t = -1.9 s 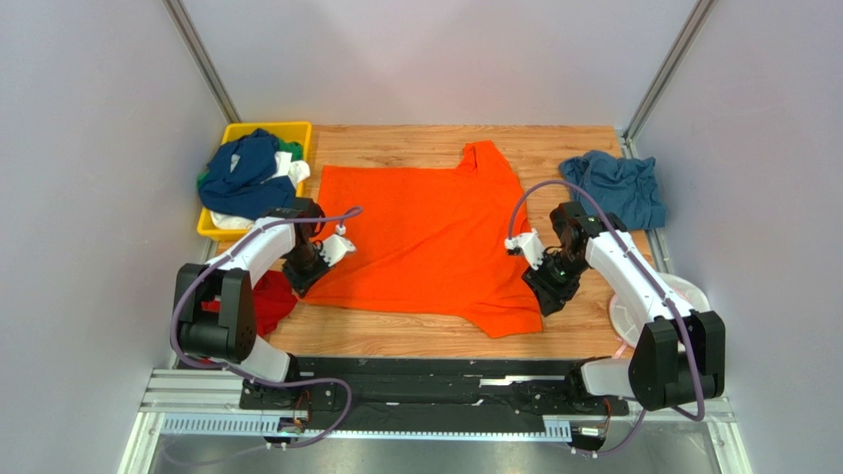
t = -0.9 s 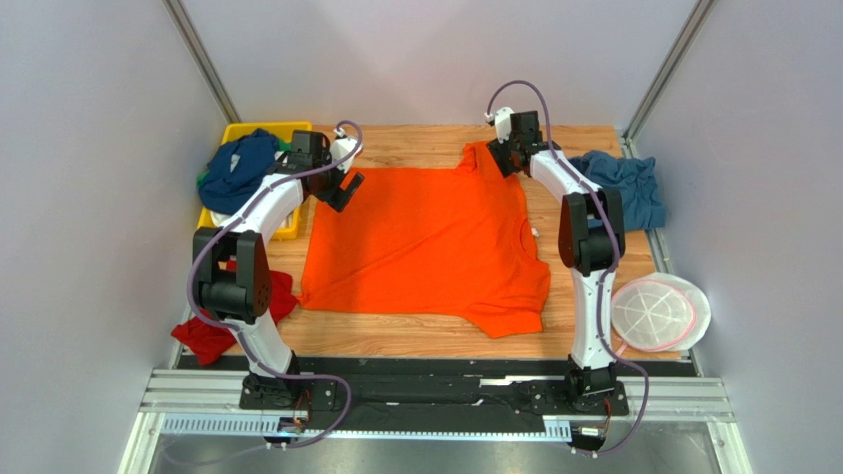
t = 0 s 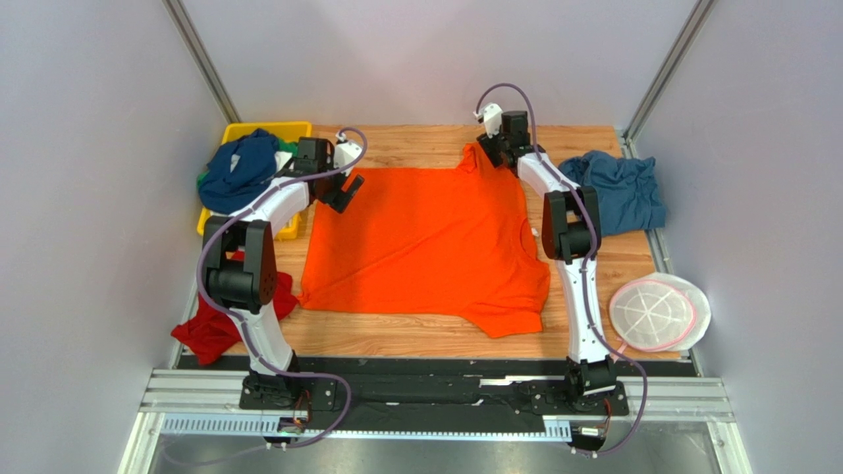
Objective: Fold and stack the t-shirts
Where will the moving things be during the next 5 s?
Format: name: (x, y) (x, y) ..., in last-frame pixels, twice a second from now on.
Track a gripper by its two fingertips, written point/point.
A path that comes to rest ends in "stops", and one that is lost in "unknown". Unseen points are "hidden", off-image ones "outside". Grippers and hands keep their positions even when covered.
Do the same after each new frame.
robot's left gripper: (320, 184)/(345, 202) (318, 185)/(343, 203) (317, 189)/(341, 207) (321, 177)/(345, 195) (324, 177)/(348, 195) (328, 172)/(351, 190) (331, 180)/(352, 200) (332, 186)/(350, 207) (332, 178)/(350, 199) (335, 175)/(352, 196) (333, 163)/(354, 186)
robot's right gripper: (497, 155)/(513, 144) (511, 153)/(526, 142) (519, 152)/(534, 141) (522, 151)/(538, 139) (519, 151)/(538, 141) (514, 190)/(532, 180) (512, 201)/(530, 191) (509, 203)/(525, 193) (512, 190)/(528, 179) (514, 189)/(530, 177) (517, 183)/(542, 166)

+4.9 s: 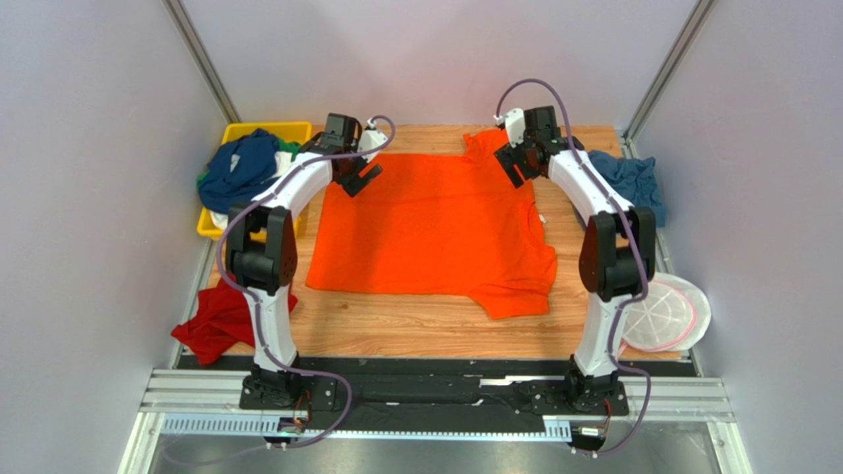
robot's left gripper: (334, 165)/(355, 188) (314, 203)/(337, 228) (312, 228)/(334, 253) (312, 231)/(333, 255) (312, 230)/(333, 255) (311, 231)/(332, 256) (310, 233)/(331, 258) (306, 246)/(324, 273) (303, 262)/(316, 288) (301, 272)/(313, 296) (308, 280)/(314, 293)
robot's right gripper: (516, 179)/(541, 163) (540, 278)/(559, 257) (546, 316)/(561, 296) (539, 326)/(549, 311) (536, 320)/(545, 305) (539, 318)/(546, 306) (541, 314)/(541, 314) (544, 310)/(544, 310) stops

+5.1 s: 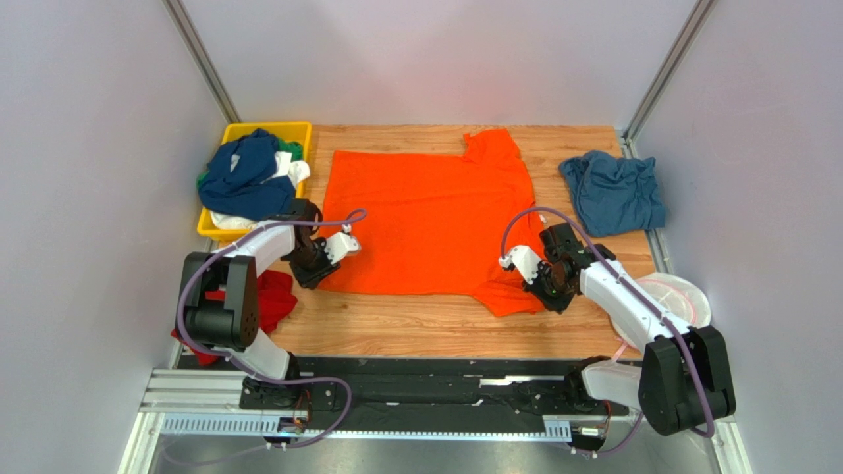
orange t-shirt: (436, 224) (436, 224) (437, 220) (437, 217) (437, 214) (437, 212) stops
robot's left gripper: (310, 280)/(314, 288) (314, 282)/(314, 282) (311, 266)/(311, 266) (313, 257)/(313, 257) (318, 250)/(318, 250) (319, 242)/(319, 242) (314, 240)/(314, 240) (311, 240)/(311, 240) (315, 242)/(315, 242) (318, 235)/(318, 235) (317, 227)/(317, 227)
robot's right gripper: (548, 308)/(548, 308) (550, 307)/(550, 307) (553, 296)/(553, 296) (552, 271)/(552, 271) (537, 227)/(537, 227) (523, 200)/(523, 200) (518, 205)/(518, 205) (522, 202)/(522, 202) (528, 197)/(528, 197) (525, 190)/(525, 190) (527, 190)/(527, 190)

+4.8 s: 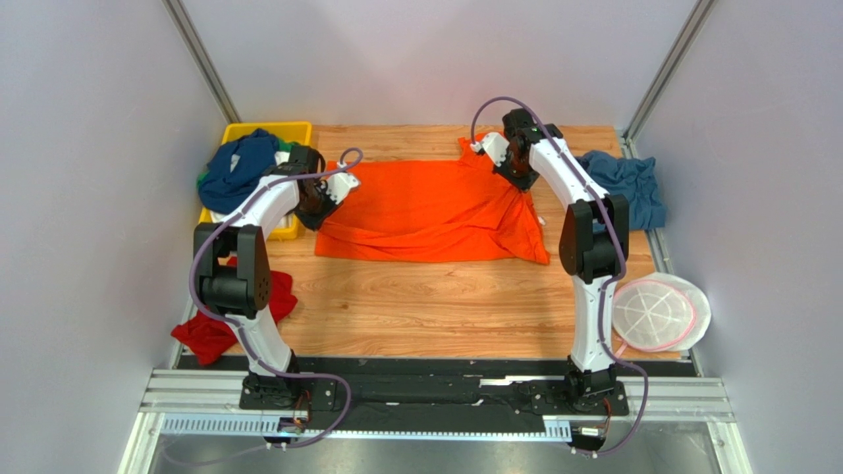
robot's left gripper: (317, 228)/(317, 228) (315, 222)/(317, 224) (311, 221)/(321, 230) (328, 214)/(337, 224) (328, 217)/(337, 227) (327, 220)/(335, 230) stops
robot's right gripper: (526, 190)/(526, 190) (529, 189)/(529, 189) (526, 205)/(535, 195) (503, 209)/(513, 198) (487, 231)/(498, 219) (488, 232)/(496, 223) (490, 227)/(495, 221) (491, 228)/(495, 224) (495, 225)/(495, 225) (496, 197)/(496, 197) (494, 197)/(494, 197)

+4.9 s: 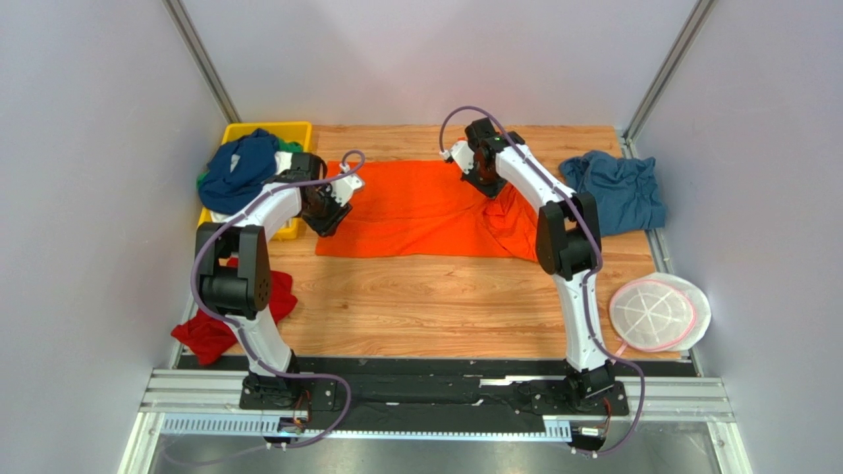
orange t-shirt: (436, 204) (436, 204) (436, 204) (436, 204) (436, 204) (436, 204) (436, 204) (436, 204) (437, 207) (439, 211) (437, 228)
robot's left gripper: (325, 225)/(333, 234) (324, 225)/(333, 234) (324, 225)/(333, 234) (324, 226)/(332, 235) (324, 226)/(332, 235) (325, 229)/(335, 240) (326, 224)/(342, 242) (330, 228)/(345, 246) (331, 230)/(346, 249) (331, 229)/(345, 250) (325, 242)/(338, 264)
robot's right gripper: (495, 198)/(495, 198) (493, 194)/(493, 194) (478, 198)/(478, 198) (475, 195)/(476, 193) (473, 197)/(478, 189) (490, 209)/(502, 194) (504, 232)/(526, 210) (506, 235)/(528, 213) (506, 236)/(528, 214) (509, 246)/(530, 224) (518, 270)/(539, 248)

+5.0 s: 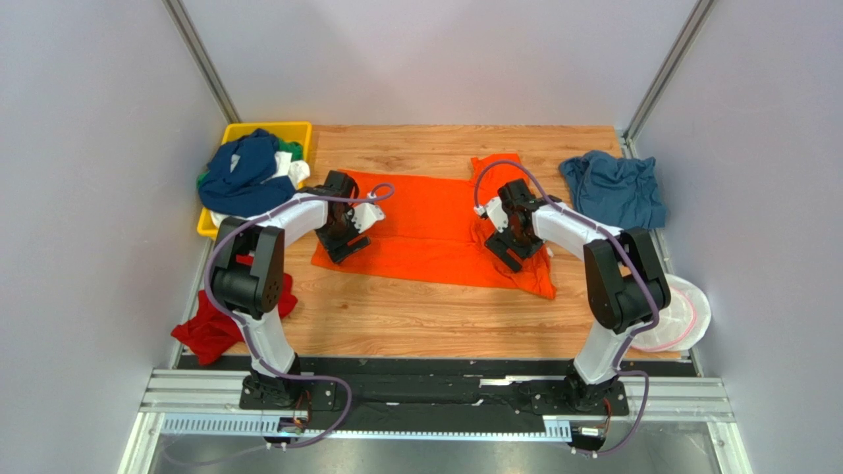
orange t-shirt: (437, 228) (434, 239) (431, 248) (429, 255) stops
robot's left gripper: (325, 240)/(339, 262) (320, 259)/(332, 282) (319, 262)/(330, 285) (313, 276)/(325, 300) (324, 232)/(342, 260) (339, 201)/(359, 229) (340, 207)/(359, 233) (340, 210)/(358, 235) (339, 210)/(357, 236) (336, 210)/(355, 236) (321, 192)/(340, 213)
robot's right gripper: (517, 268)/(538, 246) (521, 281)/(542, 258) (523, 298)/(543, 274) (523, 306)/(543, 281) (514, 242)/(540, 219) (492, 171)/(519, 157) (493, 173)/(518, 165) (492, 177)/(515, 170) (494, 181)/(513, 175) (502, 180)/(502, 180) (504, 185)/(504, 185)

